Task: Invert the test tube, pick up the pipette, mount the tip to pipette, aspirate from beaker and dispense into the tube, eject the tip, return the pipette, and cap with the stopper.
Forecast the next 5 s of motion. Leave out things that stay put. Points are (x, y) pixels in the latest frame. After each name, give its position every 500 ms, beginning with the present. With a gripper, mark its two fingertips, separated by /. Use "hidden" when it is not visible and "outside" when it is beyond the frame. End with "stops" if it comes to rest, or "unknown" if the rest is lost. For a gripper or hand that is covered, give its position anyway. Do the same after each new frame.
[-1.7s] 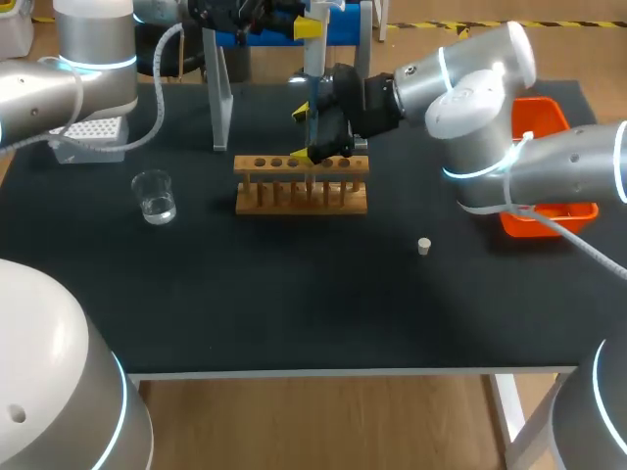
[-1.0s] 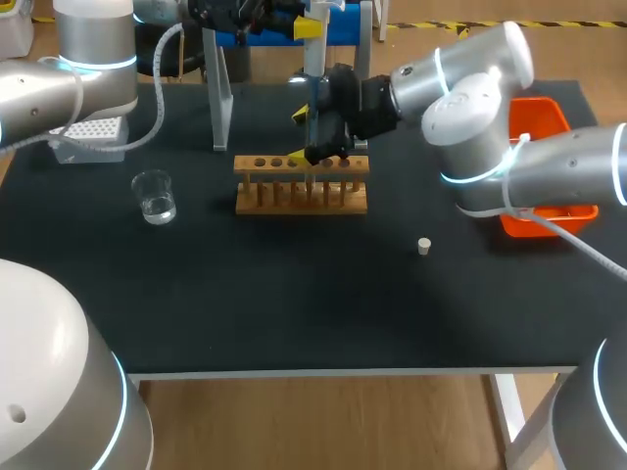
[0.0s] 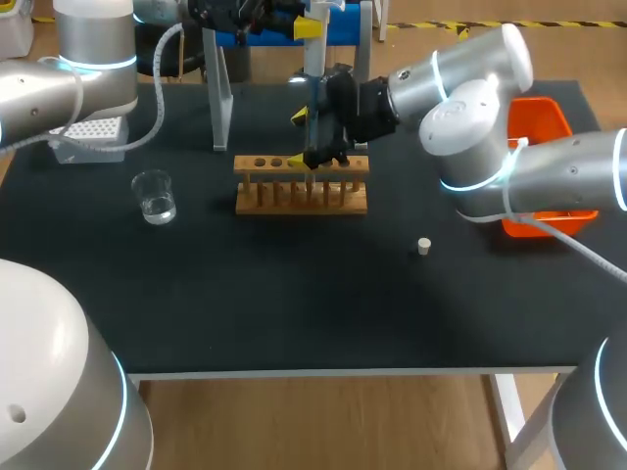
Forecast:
white and blue pipette: (315, 40) (315, 40) (316, 38) (317, 31) (319, 22) (321, 15) (324, 10) (326, 5) (306, 22) (284, 49) (286, 86)
translucent blue pipette tip: (312, 131) (312, 131) (312, 129) (312, 123) (313, 116) (313, 110) (313, 105) (314, 101) (292, 119) (272, 146) (279, 177)
robot's left gripper: (329, 15)/(324, 24) (329, 15)/(324, 24) (329, 14)/(324, 23) (331, 7)/(326, 16) outside/(328, 6) outside outside outside outside (297, 32)/(293, 42) (296, 55)/(295, 65)

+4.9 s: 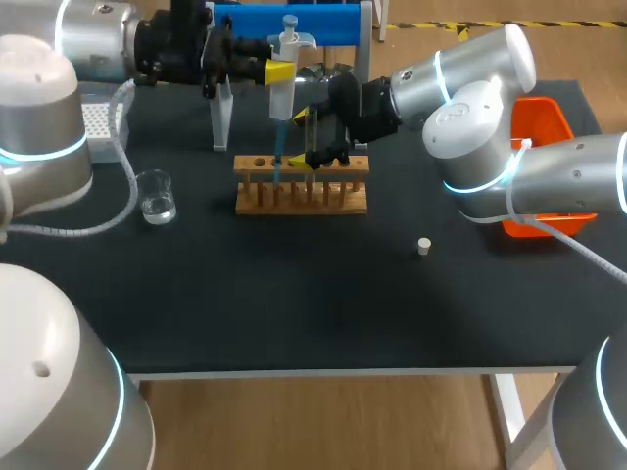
white and blue pipette: (284, 84) (294, 94) (304, 104) (315, 115) stops
translucent blue pipette tip: (277, 175) (288, 183) (298, 190) (309, 198) stops
robot's left gripper: (297, 55)/(295, 65) (295, 57)/(295, 68) (315, 80)/(317, 91) (324, 89)/(327, 100) stops
robot's right gripper: (289, 162)/(292, 126) (289, 162)/(292, 126) (289, 162)/(292, 126) (289, 162)/(292, 126) (290, 161)/(293, 125) (308, 156)/(311, 119) (335, 149)/(339, 111) (365, 149)/(366, 110) (373, 150)/(371, 110) (344, 137)/(342, 107) (323, 132)/(321, 104)

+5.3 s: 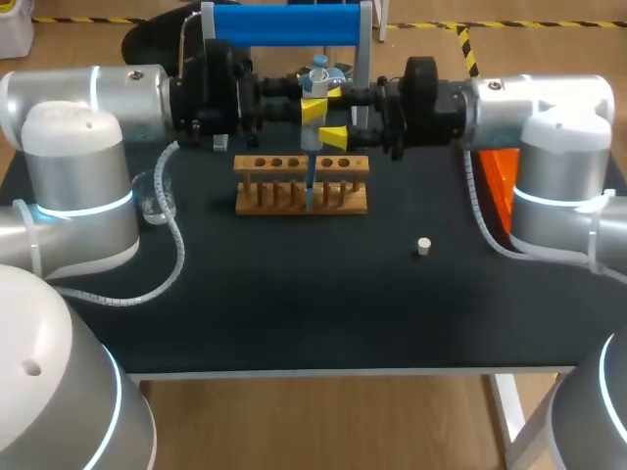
white and blue pipette: (315, 114) (315, 114) (315, 114) (315, 114) (315, 114) (315, 116) (340, 115) (383, 106) (405, 102) (413, 101) (480, 73)
translucent blue pipette tip: (309, 197) (309, 197) (309, 197) (309, 198) (309, 199) (310, 200) (332, 196) (368, 189) (384, 186) (391, 185) (451, 156)
robot's left gripper: (325, 89)/(327, 100) (325, 89)/(327, 100) (325, 89)/(327, 100) (325, 89)/(327, 100) (325, 89)/(327, 100) (324, 81)/(329, 107) (322, 74)/(330, 116) stops
robot's right gripper: (315, 132)/(312, 104) (306, 129)/(303, 107) (300, 128)/(298, 108) (297, 126)/(296, 110) (297, 123)/(296, 112) (298, 126)/(297, 115) (322, 126)/(318, 115) (373, 115)/(369, 104) (387, 113)/(383, 102) (390, 113)/(386, 102) (465, 83)/(460, 71)

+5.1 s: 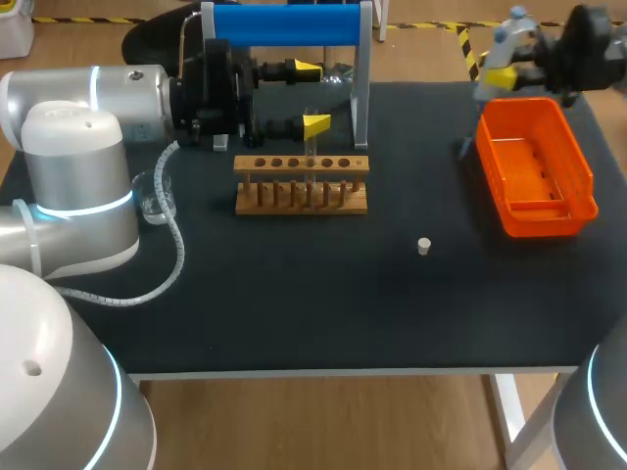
white and blue pipette: (497, 66) (558, 52) (582, 53) (585, 56) stops
translucent blue pipette tip: (465, 149) (521, 134) (542, 137) (547, 141) (549, 142) stops
robot's left gripper: (322, 74)/(330, 116) (322, 74)/(330, 116) (322, 74)/(330, 116) (322, 74)/(330, 116) (322, 74)/(330, 116) (322, 74)/(330, 116) (322, 74)/(330, 116) (322, 74)/(330, 116) (355, 51)/(366, 91) (430, 14)/(442, 51) (488, 9)/(498, 34)
robot's right gripper: (483, 74)/(479, 62) (548, 60)/(544, 49) (570, 59)/(566, 49) (574, 64)/(569, 55) stops

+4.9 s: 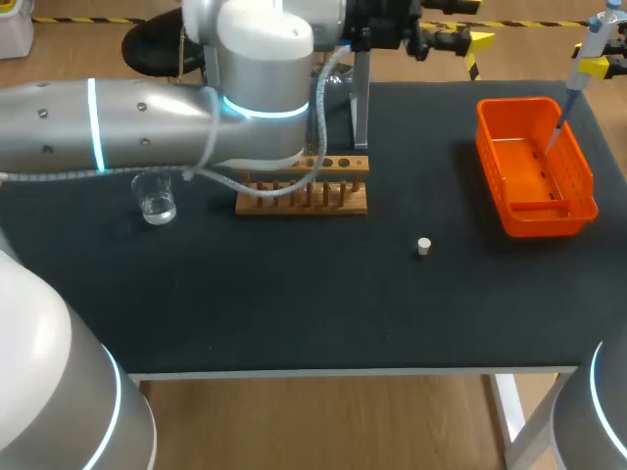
translucent blue pipette tip: (552, 141) (552, 141) (552, 141) (552, 141) (552, 141) (552, 141) (552, 141) (551, 141) (553, 143) (527, 178) (515, 192)
robot's left gripper: (482, 6)/(493, 37) (497, 19)/(498, 23) (519, 14)/(519, 14) (555, 4)/(555, 4) outside (596, 0)/(596, 0) (601, 6)/(601, 6) (606, 9)/(606, 9) (602, 16)/(602, 16) stops

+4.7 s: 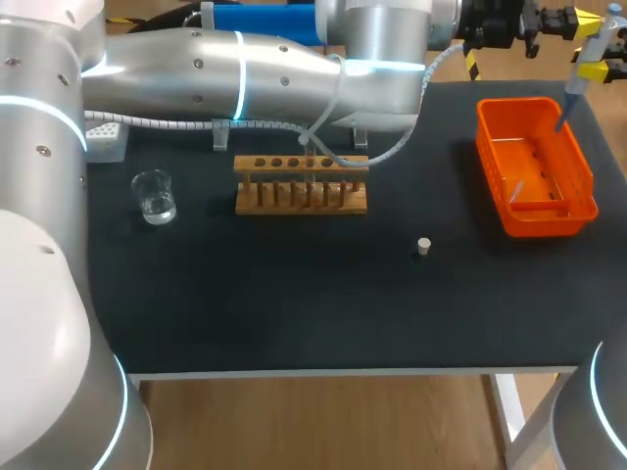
white and blue pipette: (588, 63) (588, 60) (589, 57) (589, 57) (589, 57) (589, 57) (589, 57) (589, 57) (589, 57) (564, 67) (522, 85)
robot's left gripper: (603, 22)/(603, 22) (605, 9)/(605, 9) outside/(607, 1) outside/(557, 23) (472, 26)/(484, 63) (415, 64)/(428, 102) (378, 74)/(391, 112) (367, 79)/(379, 116) stops
robot's right gripper: (575, 67)/(570, 57) (575, 64)/(571, 55) (575, 63)/(571, 54) (575, 63)/(571, 54) (575, 63)/(571, 54) (575, 63)/(571, 54) (575, 63)/(571, 54) (575, 63)/(571, 54) (575, 63)/(571, 54) (563, 70)/(559, 61) (506, 94)/(501, 84)

